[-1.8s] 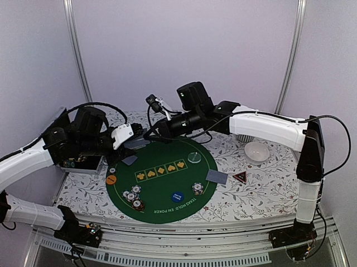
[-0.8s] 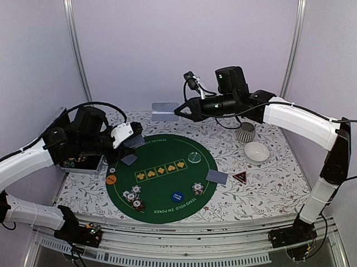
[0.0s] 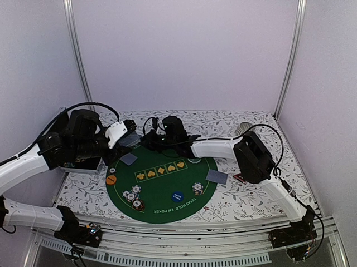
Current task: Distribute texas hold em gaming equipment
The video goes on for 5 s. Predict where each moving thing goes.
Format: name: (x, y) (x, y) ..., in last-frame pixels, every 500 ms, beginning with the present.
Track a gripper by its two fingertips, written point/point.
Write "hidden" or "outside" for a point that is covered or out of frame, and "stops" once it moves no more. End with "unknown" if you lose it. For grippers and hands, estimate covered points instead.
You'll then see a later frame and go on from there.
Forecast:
blue-backed playing card: (138, 145) (135, 149) (134, 151) (132, 154) (131, 156) stops
robot's right gripper: (138, 142)/(138, 142) (136, 150)/(136, 150) (135, 152)/(135, 152) (132, 156)/(133, 156) (130, 155)/(134, 160) (129, 150)/(141, 157) (139, 139)/(154, 144) (149, 112)/(158, 108) (133, 134)/(140, 130) (134, 137)/(143, 133) (137, 136)/(145, 132)

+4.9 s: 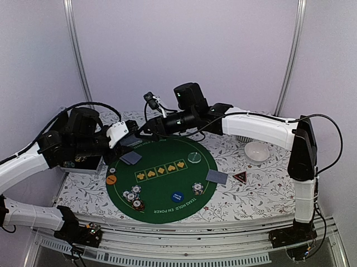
blue-backed playing card: (131, 140) (131, 140) (131, 140) (131, 140) (133, 137) (140, 130) (158, 121) (205, 153) (219, 168) (219, 172) (219, 174)
robot's right gripper: (137, 135)/(144, 132) (129, 133)/(138, 127) (131, 137)/(141, 131) (136, 135)/(142, 132) (140, 134)/(141, 133) (147, 130)/(147, 130) (159, 120)/(159, 120) (222, 157)/(222, 158) (222, 168)/(222, 168) (225, 162)/(234, 166) (176, 128)/(194, 126)

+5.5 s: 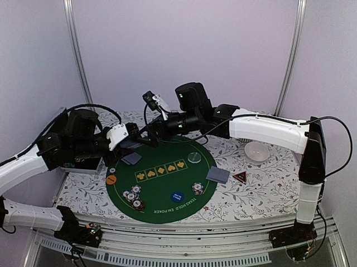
deck of blue-backed cards: (131, 142) (131, 143) (131, 142) (131, 142) (131, 141) (131, 141) (130, 141) (129, 141) (127, 140) (123, 138) (123, 137)
ten of diamonds card: hidden hidden (132, 140) (135, 136) (170, 180) (171, 180) (170, 180) (167, 181) (168, 150) hidden (152, 188)
robot's left gripper: (130, 141)/(134, 151) (130, 142)/(134, 151) (129, 141)/(133, 150) (129, 141)/(133, 150) (130, 141)/(134, 150) (129, 140)/(133, 150) (128, 141)/(132, 150) (127, 141)/(131, 150) (125, 140)/(129, 149) (120, 137)/(125, 146) (119, 136)/(124, 145)
robot's right gripper: (134, 139)/(147, 129) (131, 139)/(141, 131) (138, 136)/(142, 132) (143, 134)/(145, 132) (146, 132)/(147, 132) (168, 150)/(177, 148) (173, 179)/(183, 179) (171, 181)/(173, 181) (170, 150)/(170, 150) (172, 159)/(173, 159) (157, 183)/(157, 183)

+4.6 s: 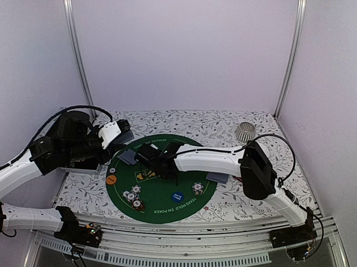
deck of blue-backed cards: (123, 137) (123, 137) (122, 137) (121, 136) (121, 136) (120, 136) (120, 136) (120, 136) (121, 137) (124, 142) (125, 144)
ten of diamonds card: hidden (152, 188) (150, 181) (149, 179) (146, 180) (137, 178) (131, 178) (128, 177) stops
black and white poker chips: (136, 190) (136, 190) (136, 190) (136, 190) (136, 190) (133, 189) (130, 187) (128, 187) stops
robot's left gripper: (120, 136)/(125, 145) (119, 136)/(124, 145) (118, 135)/(123, 144) (118, 135)/(123, 144) (118, 135)/(123, 145) (118, 135)/(123, 144) (118, 135)/(123, 144) (118, 135)/(123, 144) (118, 136)/(123, 145) (122, 140)/(126, 149) (124, 142)/(128, 152)
robot's right gripper: (171, 162)/(171, 162) (154, 185)/(155, 184) (138, 187)/(147, 183) (154, 170)/(164, 167) (152, 184)/(158, 182) (143, 183)/(147, 183) (138, 183)/(140, 183) (132, 186)/(134, 186) (144, 171)/(153, 171) (134, 129)/(143, 125) (124, 141)/(134, 138)

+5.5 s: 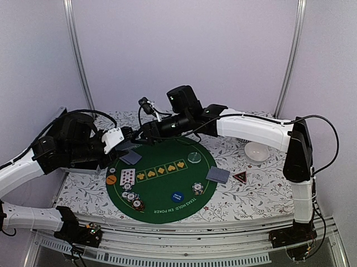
deck of blue-backed cards: (126, 145) (126, 144) (124, 142) (124, 142) (123, 141) (122, 140) (122, 140) (121, 140) (120, 138) stops
red face card: (127, 144) (153, 164) (169, 181) (169, 181) (170, 175) (170, 169) (166, 170) (157, 177) (144, 178) (146, 175) (143, 174)
robot's left gripper: (124, 143)/(128, 153) (123, 142)/(127, 152) (122, 141)/(127, 150) (122, 141)/(126, 150) (121, 140)/(125, 149) (120, 139)/(124, 149) (119, 139)/(124, 148) (119, 138)/(123, 148) (117, 137)/(122, 146) stops
robot's right gripper: (133, 140)/(142, 137) (140, 138)/(140, 138) (157, 143)/(163, 141) (171, 181)/(179, 181) (171, 182)/(172, 182) (181, 140)/(182, 140) (175, 176)/(176, 176) (150, 176)/(150, 176) (138, 180)/(138, 180) (142, 174)/(142, 174) (135, 173)/(141, 174)

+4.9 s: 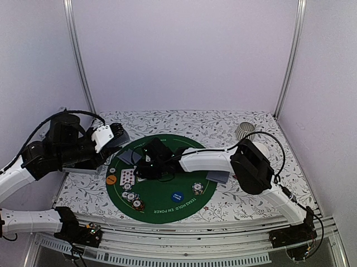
deck of blue-backed cards: (118, 139) (118, 139) (118, 139) (118, 139) (118, 139) (118, 139) (119, 141) (121, 145) stops
robot's right gripper: (136, 173)/(141, 174) (136, 167)/(143, 167) (144, 169)/(149, 169) (144, 173)/(147, 172) (146, 177)/(148, 176) (147, 179)/(150, 178) (135, 136)/(150, 131) (121, 143)/(132, 136) (126, 141)/(136, 136) (130, 140)/(133, 138) (127, 137)/(134, 132)

